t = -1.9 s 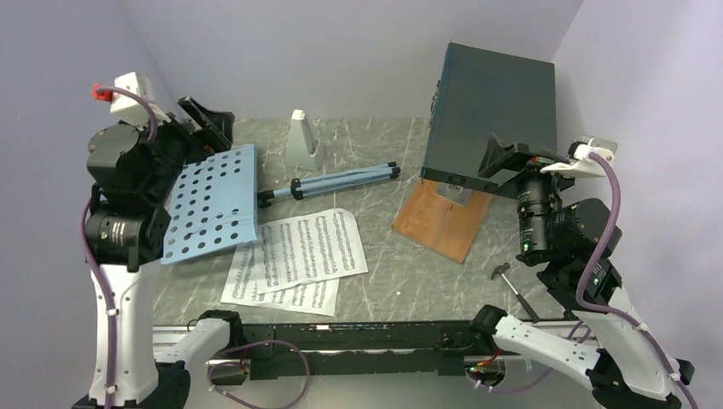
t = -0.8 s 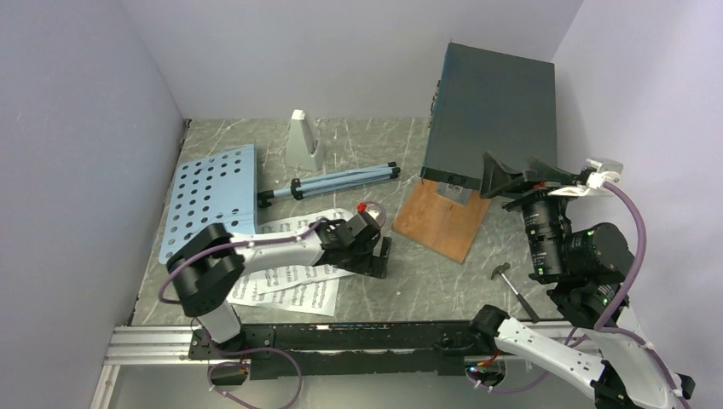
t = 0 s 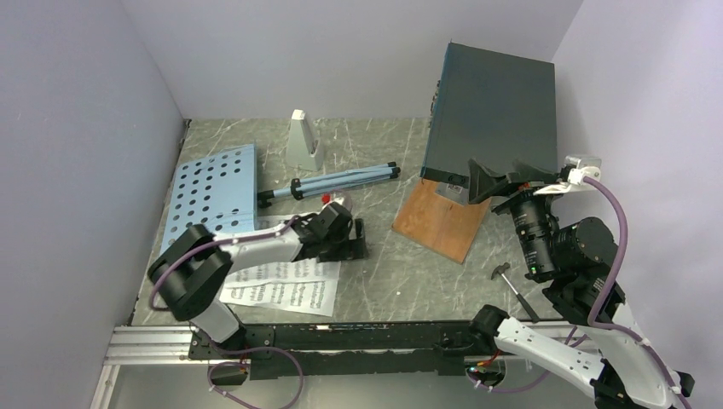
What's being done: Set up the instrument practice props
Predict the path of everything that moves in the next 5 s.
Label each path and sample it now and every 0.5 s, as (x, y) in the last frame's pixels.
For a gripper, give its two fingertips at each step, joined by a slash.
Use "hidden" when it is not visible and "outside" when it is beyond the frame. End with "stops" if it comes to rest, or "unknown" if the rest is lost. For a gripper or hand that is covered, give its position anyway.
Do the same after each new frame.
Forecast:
sheet music page: (280, 250) (279, 250) (276, 250) (255, 248) (240, 247) stops
sheet music page: (281, 278) (281, 278) (279, 278) (258, 275) (241, 272) stops
robot's left gripper: (338, 258)/(366, 255) (313, 248)/(345, 246) (352, 261)/(383, 266) (295, 274)/(327, 274) (300, 231)/(334, 226) (205, 214)/(228, 183) (223, 267)/(227, 234) (235, 273)/(232, 239) (236, 250)/(233, 222) (230, 232)/(226, 218) (225, 218)/(225, 218)
robot's right gripper: (470, 157)/(512, 157) (444, 159)/(486, 155) (447, 161)/(489, 157) (441, 161)/(483, 156) (423, 164)/(464, 157) (419, 167)/(459, 158) (413, 172)/(452, 161) (407, 175)/(445, 163) (401, 177)/(438, 164) (392, 180)/(428, 166) (392, 180)/(428, 165)

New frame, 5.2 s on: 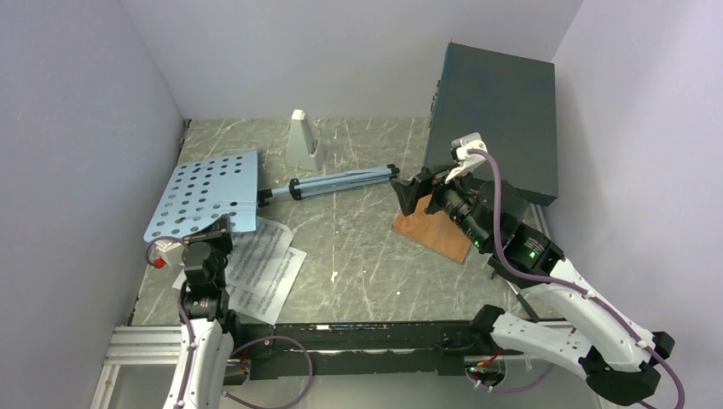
light blue music stand: (230, 194) (212, 154) (256, 129) (290, 125) (301, 128) (303, 125) (307, 125) (313, 123) (330, 88) (356, 64) (345, 66)
robot's left gripper: (224, 215)/(224, 214) (210, 190)/(210, 190) (235, 172)/(236, 172) (262, 196)/(262, 196) (262, 193)/(262, 194) (264, 191)/(264, 192) (266, 191)/(266, 192) (264, 187)/(267, 192) (189, 175)/(224, 170) (259, 190)/(278, 189) (342, 187)/(360, 200)
robot's right gripper: (393, 179)/(429, 165) (392, 179)/(428, 165) (382, 186)/(415, 165) (387, 138)/(427, 117) (447, 81)/(491, 70) (424, 87)/(432, 62) (398, 91)/(396, 71) (397, 107)/(397, 105) (409, 83)/(409, 82) (422, 77)/(422, 77) (419, 84)/(419, 83)

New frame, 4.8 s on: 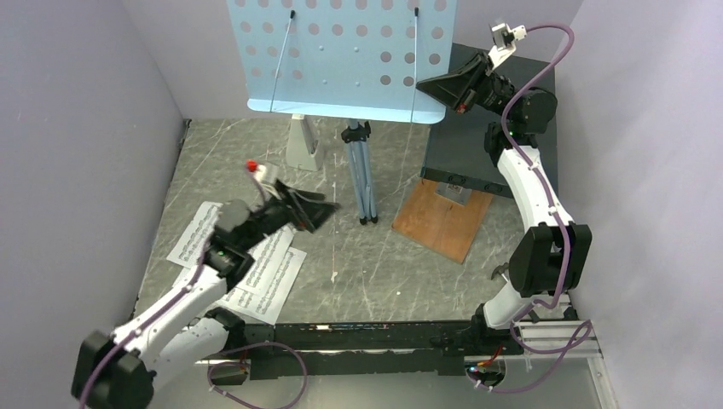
light blue music stand: (345, 66) (346, 68) (344, 70) (338, 73) (340, 80) (338, 83) (336, 76) (326, 65) (311, 55) (326, 65) (335, 79)
robot's left gripper: (322, 194)/(337, 202) (337, 147)/(363, 157) (347, 122)/(365, 128) (353, 111)/(368, 115) (358, 112)/(363, 114) (347, 123)/(352, 125) (339, 126)/(345, 128) (333, 96)/(339, 97) (330, 89)/(336, 90) (332, 94)/(339, 96) (344, 123)/(350, 125)
robot's right gripper: (418, 83)/(418, 82) (420, 84)/(420, 84) (419, 89)/(419, 89) (415, 94)/(415, 93) (420, 101)/(426, 91) (449, 124)/(476, 117) (439, 167)/(460, 152) (354, 205)/(368, 191) (342, 185)/(352, 178) (343, 174)/(344, 174) (348, 196)/(350, 195)

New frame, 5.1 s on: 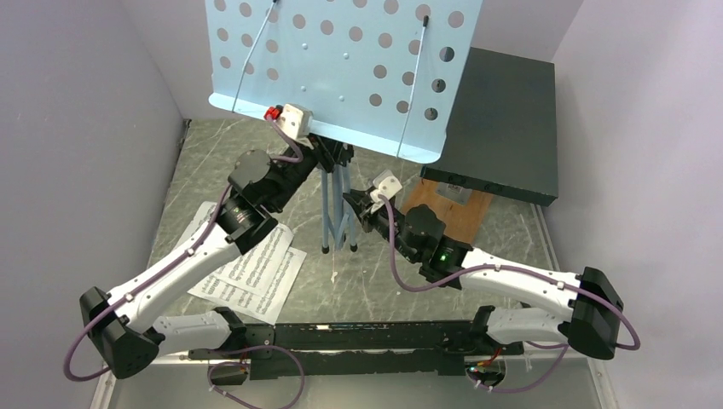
light blue music stand: (337, 84) (338, 97) (344, 102) (341, 103) (292, 88) (258, 76) (266, 77) (265, 77) (267, 79) (288, 86) (299, 91)
robot's left gripper: (340, 120)/(346, 122) (332, 119)/(338, 123) (336, 130)/(342, 134) (335, 133)/(341, 137) (319, 127)/(325, 131) (286, 107)/(293, 110) (293, 109)/(300, 112) (294, 107)/(300, 110) (291, 109)/(298, 112) (298, 116)/(305, 120) (300, 117)/(307, 122)
robot's right gripper: (348, 193)/(350, 192) (339, 188)/(341, 187) (354, 198)/(355, 197) (355, 201)/(356, 200) (351, 210)/(364, 199) (360, 243)/(382, 221) (355, 240)/(379, 214) (336, 225)/(360, 207) (357, 209)/(360, 207) (366, 227)/(369, 225) (369, 233)/(372, 231)

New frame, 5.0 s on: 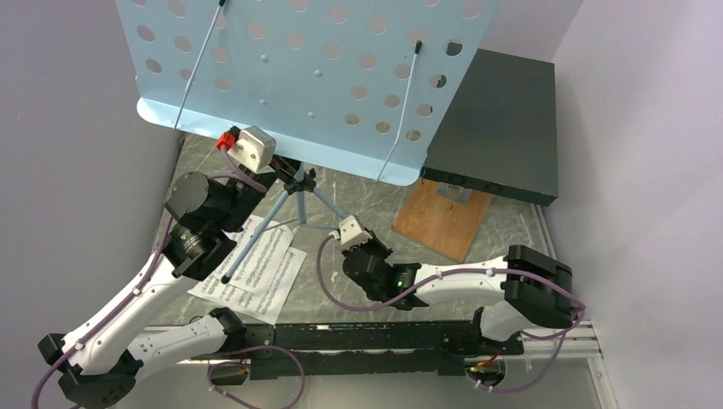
light blue music stand: (299, 92) (304, 85) (312, 73) (284, 76) (267, 73) (338, 100) (375, 114) (375, 114) (391, 107) stops
robot's left gripper: (299, 117)/(306, 122) (305, 111)/(313, 115) (312, 101)/(318, 104) (303, 113)/(309, 115) (291, 110)/(297, 112) (342, 132)/(347, 136) (369, 149)/(375, 153) (374, 153)/(380, 157) (335, 167)/(367, 184) (312, 232)/(339, 246) (332, 226)/(354, 232)
robot's right gripper: (369, 233)/(372, 231) (373, 228)/(377, 227) (395, 229)/(398, 228) (390, 231)/(394, 229) (376, 247)/(400, 233) (359, 247)/(383, 227) (363, 239)/(382, 225) (380, 232)/(383, 228) (384, 223)/(386, 220) stops

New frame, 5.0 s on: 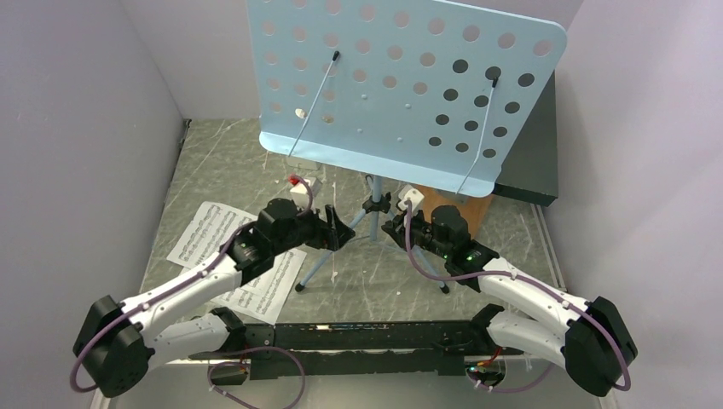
light blue music stand: (393, 111) (397, 113) (391, 111) (376, 100) (361, 103) (351, 105) (351, 105) (351, 105) (352, 107) (359, 118) (357, 123)
sheet music page: (232, 246) (226, 244) (220, 241) (211, 239) (205, 242) stops
sheet music page: (239, 271) (234, 267) (232, 261) (232, 256) (226, 257) (221, 257) stops
robot's left gripper: (331, 226)/(354, 232) (337, 227)/(355, 231) (328, 215)/(346, 217) (317, 192)/(342, 194) (288, 208)/(316, 204) (325, 237)/(343, 235) (350, 233)/(366, 233) (364, 231)/(369, 232) (369, 234)/(370, 235) (373, 244)/(374, 245) (371, 250)/(372, 251)
robot's right gripper: (383, 226)/(386, 223) (379, 233)/(382, 231) (369, 225)/(373, 223) (354, 207)/(358, 206) (336, 229)/(356, 221) (381, 213)/(403, 204) (374, 212)/(385, 206) (381, 204)/(390, 200) (386, 212)/(397, 207) (372, 214)/(385, 208) (364, 205)/(372, 201)

